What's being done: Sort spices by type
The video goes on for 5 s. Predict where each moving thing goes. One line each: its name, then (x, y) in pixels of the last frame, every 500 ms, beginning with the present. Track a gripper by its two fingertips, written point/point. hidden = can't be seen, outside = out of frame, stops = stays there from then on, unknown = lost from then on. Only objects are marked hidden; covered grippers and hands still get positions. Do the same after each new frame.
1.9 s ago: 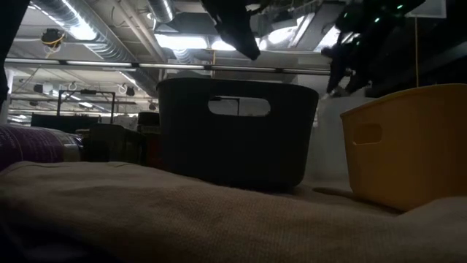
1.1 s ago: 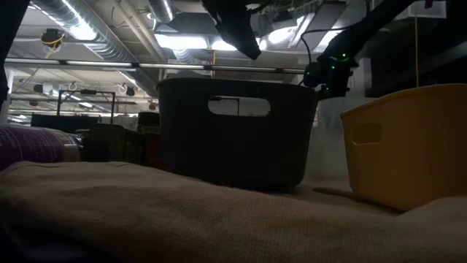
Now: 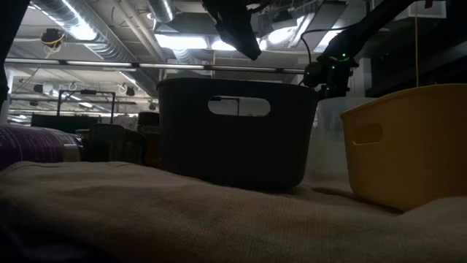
robot's left gripper: (256, 59)/(259, 56) (256, 59)/(259, 56) (256, 59)/(259, 56) (232, 51)/(233, 43) (205, 58)/(205, 50) (174, 69)/(173, 60) (150, 74)/(147, 64) (140, 79)/(136, 70) (135, 98)/(132, 89) (128, 117)/(126, 108) (128, 117)/(126, 109)

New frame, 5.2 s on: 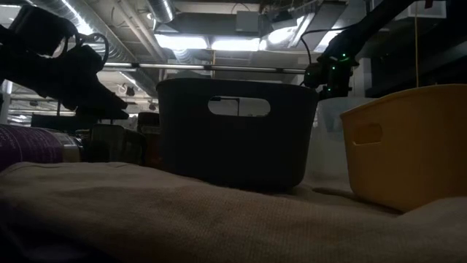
robot's left gripper: (128, 117)/(126, 109) (127, 117)/(126, 109) (127, 117)/(126, 109) (127, 117)/(126, 109) (127, 117)/(126, 109) (127, 118)/(126, 109) (128, 117)/(126, 109) (127, 118)/(126, 109) (125, 122)/(119, 113) (131, 122)/(123, 117) (140, 123)/(133, 119)
robot's right gripper: (328, 137)/(341, 138) (328, 137)/(343, 138) (324, 137)/(347, 138) (322, 115)/(345, 121) (308, 78)/(327, 96) (308, 67)/(323, 89) (292, 32)/(298, 62) outside/(301, 34) outside/(336, 15) (318, 5)/(321, 36) (304, 21)/(309, 49)

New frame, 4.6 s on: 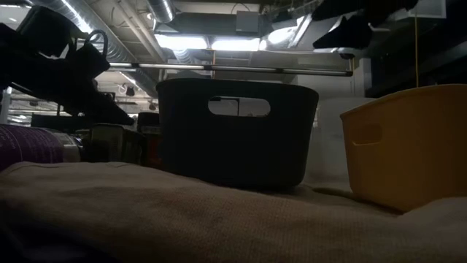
red spice jar with black lid: (150, 142) (150, 142) (150, 142) (151, 142) (153, 138) (156, 128) (158, 117) (189, 102) (227, 86) (248, 114) (249, 133)
robot's left gripper: (133, 122)/(125, 117) (142, 124)/(135, 119) (147, 131)/(142, 128) (155, 133)/(151, 130) (163, 137)/(160, 136) (163, 138)/(161, 136) (166, 119)/(163, 113) (193, 62)/(188, 51) (236, 65)/(233, 53) (259, 111)/(259, 104) (257, 131)/(258, 127)
robot's right gripper: (312, 11)/(315, 41) (303, 23)/(308, 51) (298, 27)/(304, 53) (298, 25)/(302, 51) (298, 25)/(303, 51) (300, 22)/(302, 51) outside/(304, 33) outside/(322, 21) outside/(320, 22) stops

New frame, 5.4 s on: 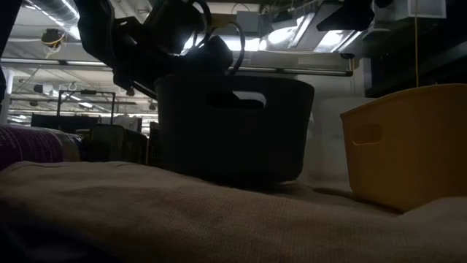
robot's left gripper: (257, 131)/(258, 125) (258, 114)/(260, 104) (240, 83)/(239, 67) (123, 81)/(128, 48) outside outside outside outside outside outside (61, 59)/(73, 24)

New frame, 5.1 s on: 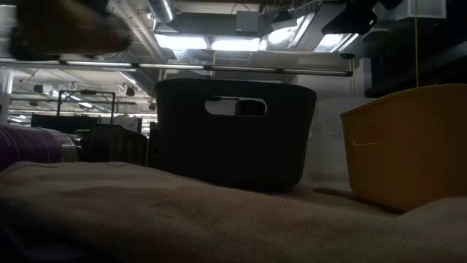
orange-brown spice jar: (76, 29) (188, 45) (210, 95) (214, 119) (216, 135) stops
robot's left gripper: (101, 53)/(110, 19) (192, 46)/(199, 26) (213, 91)/(223, 85) (212, 113)/(223, 112) (216, 120)/(228, 118) (217, 108)/(229, 104) (216, 73)/(227, 60) (214, 70)/(225, 57) (213, 71)/(224, 58) (210, 77)/(221, 64) (210, 77)/(221, 63)
robot's right gripper: outside/(325, 26) outside/(325, 26) outside/(325, 26) outside/(325, 26) outside/(325, 26) outside/(326, 23) outside/(361, 11) outside/(440, 66) outside/(464, 72) outside outside

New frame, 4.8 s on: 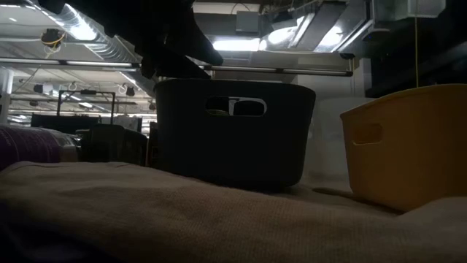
green herb jar: hidden hidden hidden hidden hidden hidden (300, 20) (281, 63) (271, 91) (261, 134) (259, 138)
robot's left gripper: (210, 77)/(221, 63) (210, 77)/(221, 63) (210, 77)/(221, 64) (210, 78)/(221, 64) (210, 78)/(221, 64) (210, 77)/(222, 63) (210, 78)/(221, 64) (210, 78)/(221, 64) (209, 79)/(220, 65) (207, 81)/(219, 69) (206, 68)/(215, 52)
robot's right gripper: outside outside outside outside outside outside outside/(297, 20) (283, 70)/(271, 80) (276, 104)/(263, 108) (276, 104)/(261, 109) (285, 95)/(270, 99)

